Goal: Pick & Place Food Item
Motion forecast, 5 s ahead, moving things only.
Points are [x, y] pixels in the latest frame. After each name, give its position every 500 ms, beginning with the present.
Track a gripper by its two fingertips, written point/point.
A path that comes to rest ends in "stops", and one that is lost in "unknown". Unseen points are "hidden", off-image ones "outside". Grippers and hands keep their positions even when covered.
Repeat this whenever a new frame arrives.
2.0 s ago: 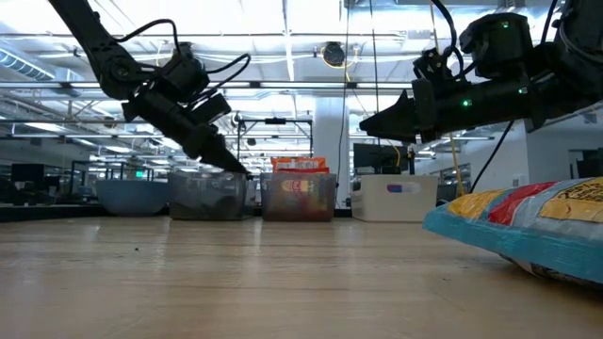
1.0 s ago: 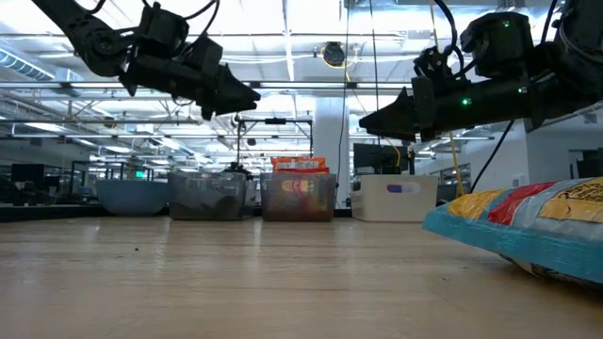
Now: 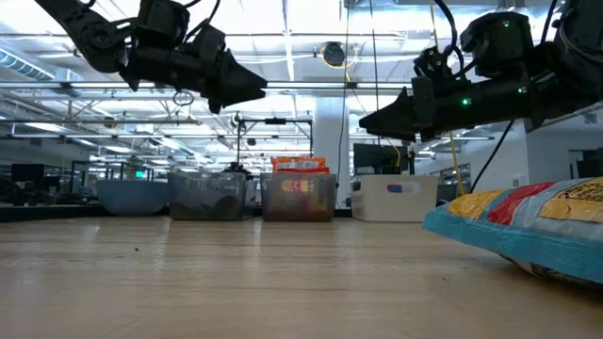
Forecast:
robot's left gripper: [266, 92]/[268, 82] [272, 81]/[269, 68] [258, 60]/[251, 46] [198, 43]/[182, 21] [173, 36]/[149, 8] outside outside outside outside outside outside
robot's right gripper: [360, 124]/[367, 130] [359, 123]/[367, 130] [359, 122]/[367, 130] [365, 120]/[364, 138] [354, 109]/[355, 130] [329, 106]/[340, 111] [444, 88]/[440, 91] [566, 134]/[563, 122] [590, 119]/[585, 104] [601, 187]/outside [550, 214]/[553, 194]

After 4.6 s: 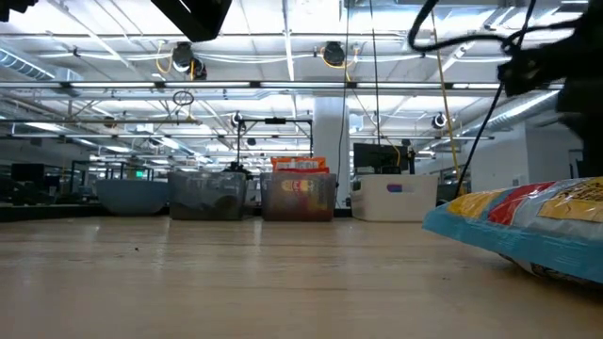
robot's right gripper: [596, 194]/outside [555, 213]/[557, 192] [583, 224]/[580, 202] [601, 225]/[599, 207] outside [576, 200]/[576, 200] [587, 160]/[586, 158] [585, 171]/[580, 151] [595, 191]/[587, 171] [595, 197]/[589, 180] outside

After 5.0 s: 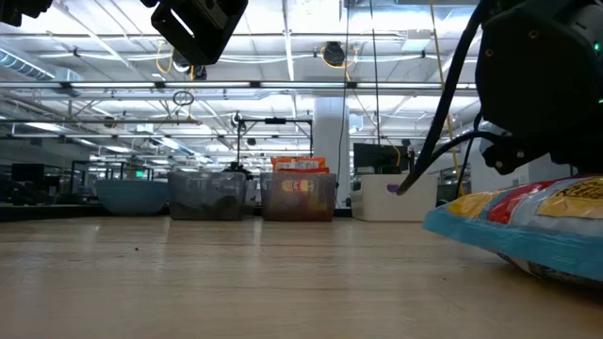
orange taco mix packet: hidden hidden hidden hidden hidden [522, 181] [488, 152] [432, 114] [334, 90] [304, 83] [299, 82]
robot's left gripper: outside outside outside outside outside outside outside [254, 10]/outside [260, 37]/[249, 16] [271, 35]/[264, 18] [277, 26]/[270, 6]
robot's right gripper: outside outside outside outside [568, 161]/[568, 161] [537, 146]/[537, 146] [501, 118]/[501, 118] [456, 97]/[456, 97] [364, 83]/[364, 83] [334, 77]/[334, 77] [326, 75]/[326, 75]

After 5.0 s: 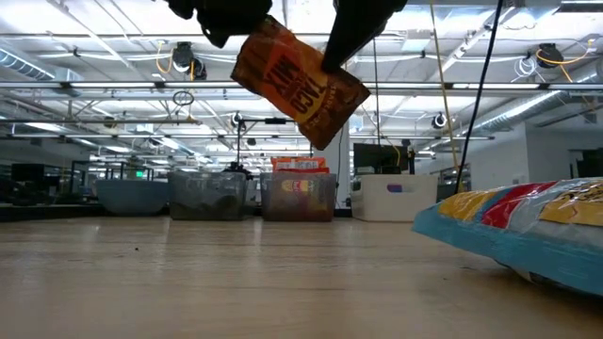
orange taco mix packet: [299, 82] [294, 81] [290, 79] [286, 78] [286, 76] [280, 79] [265, 105] hidden hidden hidden hidden
robot's left gripper: [277, 26]/[270, 6] [275, 37]/[269, 19] [276, 37]/[270, 21] [274, 31]/[272, 27] [271, 23]/[271, 23] [269, 25]/[269, 25] [255, 60]/[255, 60] [240, 24]/[240, 24] outside outside outside
robot's right gripper: [326, 75]/[326, 75] [317, 71]/[317, 71] [314, 69]/[314, 69] [313, 69]/[313, 69] [312, 67]/[312, 67] [292, 48]/[294, 54] [299, 37]/[306, 44] [360, 18]/[368, 34] [388, 14]/[387, 37] outside outside

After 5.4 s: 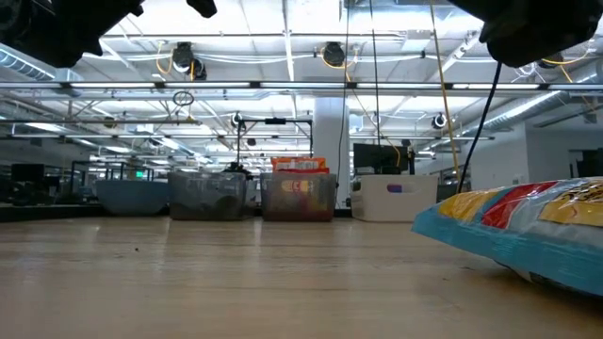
orange taco mix packet: hidden hidden hidden [271, 8] [276, 23] [280, 37] [281, 43] [281, 43] [282, 42] [284, 43] [301, 44]
robot's left gripper: outside outside outside outside outside [300, 8]/outside [300, 3]/outside [297, 3]/outside outside outside outside
robot's right gripper: outside outside outside outside outside [312, 4]/[312, 4] [313, 8]/[313, 9] [313, 8]/[313, 8] [312, 5]/[312, 5] outside/[311, 1] outside

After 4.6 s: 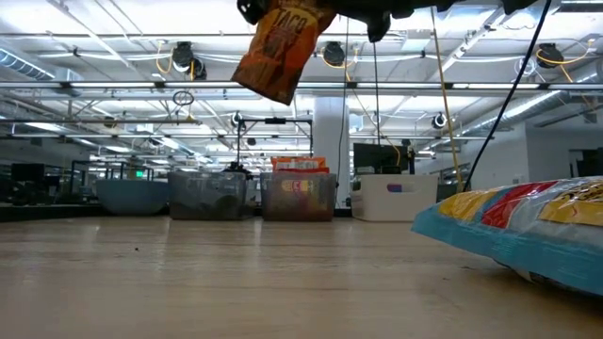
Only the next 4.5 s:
orange taco mix packet: [285, 45] [304, 44] [326, 72] [329, 68] [331, 67] [329, 69] [332, 69] [348, 77] [371, 115] [382, 123]
robot's left gripper: outside outside [326, 18]/[326, 18] [330, 17]/[330, 17] [331, 14]/[331, 14] [331, 15]/[331, 14] [333, 5]/outside [285, 9]/outside [252, 33]/[227, 4] [232, 43]/[198, 7]
robot's right gripper: outside/[311, 1] outside/[335, 9] [330, 2]/[329, 20] [334, 12]/[333, 28] [335, 18]/[334, 29] [337, 29]/[337, 29] [338, 31]/[338, 31] [345, 37]/[345, 37] [363, 88]/[363, 88] [383, 114]/[383, 114]

